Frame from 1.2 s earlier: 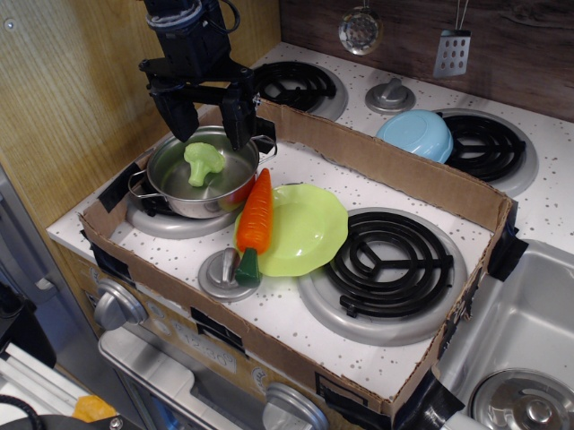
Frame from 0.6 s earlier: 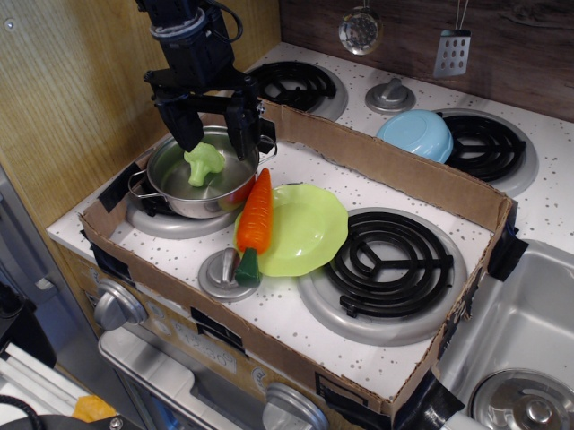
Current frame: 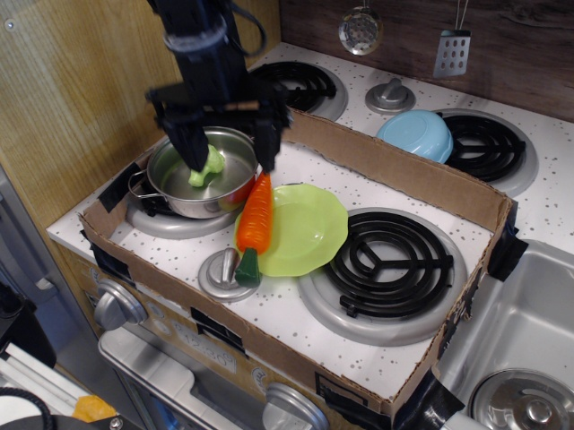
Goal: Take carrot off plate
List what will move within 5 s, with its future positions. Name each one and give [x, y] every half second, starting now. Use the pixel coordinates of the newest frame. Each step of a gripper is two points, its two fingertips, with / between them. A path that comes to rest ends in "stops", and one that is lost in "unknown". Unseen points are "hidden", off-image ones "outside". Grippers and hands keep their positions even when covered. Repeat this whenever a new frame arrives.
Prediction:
orange toy carrot with green stem: [255, 227] [255, 227] [255, 227] [250, 225] [244, 224] [240, 223] [262, 200] [308, 176] [357, 163] [384, 161] [375, 166]
black robot gripper: [197, 170]/[267, 171] [214, 212]/[287, 209] [228, 230]/[301, 228] [213, 241]/[283, 237] [205, 250]/[268, 246] [210, 254]/[263, 253] [234, 232]/[290, 229] [288, 214]/[340, 202] [354, 204]/[389, 181] [400, 198]/[413, 167] [397, 197]/[415, 167]

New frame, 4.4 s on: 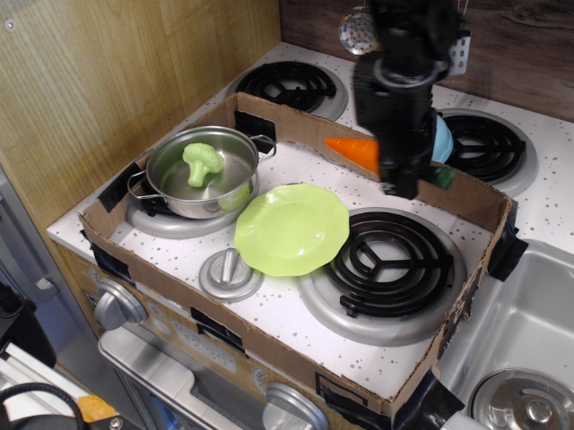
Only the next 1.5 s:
orange toy carrot with green stem: [386, 159] [377, 165] [368, 171] [359, 176]

